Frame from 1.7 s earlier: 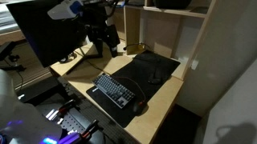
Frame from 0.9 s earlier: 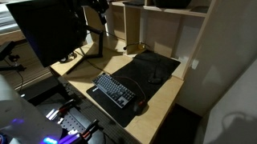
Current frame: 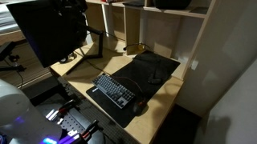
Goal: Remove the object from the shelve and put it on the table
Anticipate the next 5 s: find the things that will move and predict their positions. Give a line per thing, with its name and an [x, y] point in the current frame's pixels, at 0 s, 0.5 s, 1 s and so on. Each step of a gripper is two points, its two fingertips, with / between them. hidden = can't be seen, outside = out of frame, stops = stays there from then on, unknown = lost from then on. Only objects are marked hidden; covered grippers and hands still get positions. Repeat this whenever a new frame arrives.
gripper: [85, 19]/[68, 20] [86, 23]/[73, 20] [89, 11]/[79, 6] [89, 10]/[82, 3] outside [94, 4]/outside [101, 6]/outside [103, 6]/outside [106, 6]/outside [106, 3]/[105, 0] [104, 0]/outside

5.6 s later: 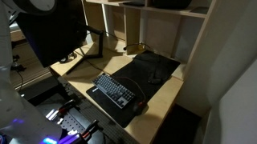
white bottle with red top: hidden hidden [103, 14] [107, 28] [111, 41] [113, 47] [112, 47] [111, 48] [110, 55] [110, 59] [109, 58]
gripper: outside outside [97, 4]/[99, 3] [98, 17]/[99, 17] [109, 37]/[110, 37] [110, 40]/[111, 39] [109, 40]/[111, 39] [108, 40]/[110, 39] [107, 50]/[108, 50] [111, 53]/[112, 53] [108, 59]/[109, 59]

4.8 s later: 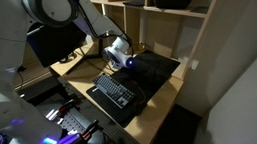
white bottle with red top: [110, 60] [106, 55] [103, 50] [109, 53] [113, 51] [114, 53] [115, 55] stops
gripper: [110, 55]/[111, 55] [104, 60]/[106, 59] [97, 45]/[98, 44] [108, 48]/[109, 48] [113, 46]/[114, 46] [114, 48]/[115, 48] [114, 49]/[115, 49] [114, 51]/[116, 51] stops

